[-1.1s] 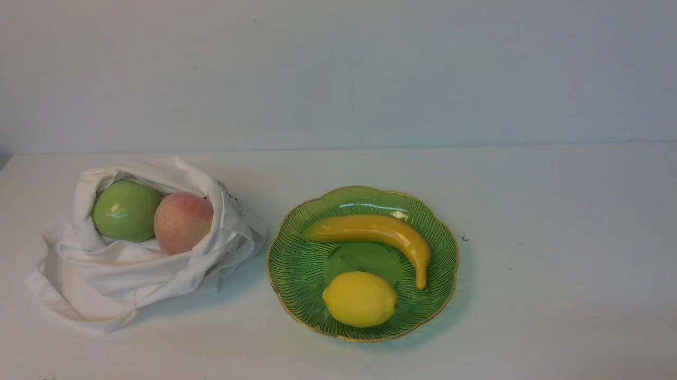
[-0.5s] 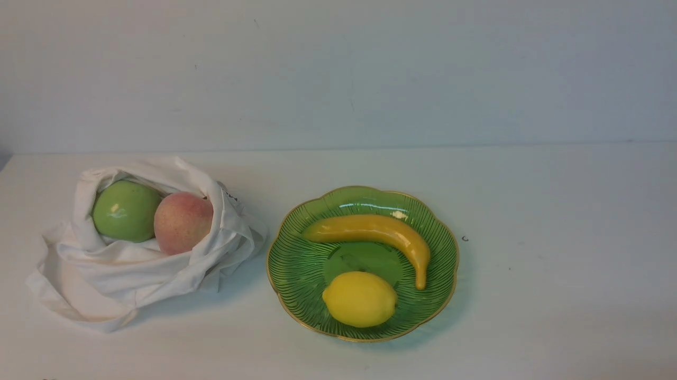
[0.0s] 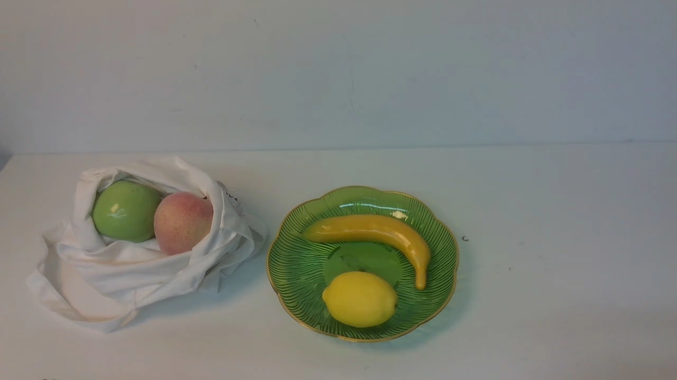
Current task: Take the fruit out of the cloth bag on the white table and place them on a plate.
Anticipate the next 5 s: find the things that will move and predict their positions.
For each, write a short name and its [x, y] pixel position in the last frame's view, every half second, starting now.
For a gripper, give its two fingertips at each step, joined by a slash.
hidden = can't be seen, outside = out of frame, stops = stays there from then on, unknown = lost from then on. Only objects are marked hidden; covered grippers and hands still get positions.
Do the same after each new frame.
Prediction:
pink peach: [185, 224] [185, 224] [185, 224] [185, 224] [185, 224] [187, 224] [188, 225] [186, 223] [186, 226] [169, 206] [229, 194]
robot's left gripper: outside [76, 379]/[76, 379] outside [114, 267]/[114, 267] [152, 217]/[153, 217] [147, 195]/[185, 198] [163, 212]/[204, 213] [161, 207]/[211, 209] [169, 215]/[212, 216] [145, 191]/[191, 199] [179, 145]/[228, 146]

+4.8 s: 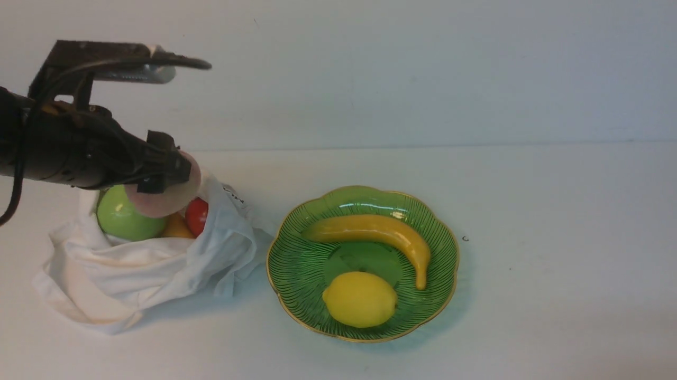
pink peach: [163, 184] [328, 210] [324, 246] [326, 256] [328, 263] stops
robot's left gripper: [134, 164]/[184, 170] [297, 187]/[341, 200] [302, 223]/[348, 234] [294, 163]/[325, 171] [187, 58]/[187, 58] [73, 42]/[73, 42] outside outside outside stops

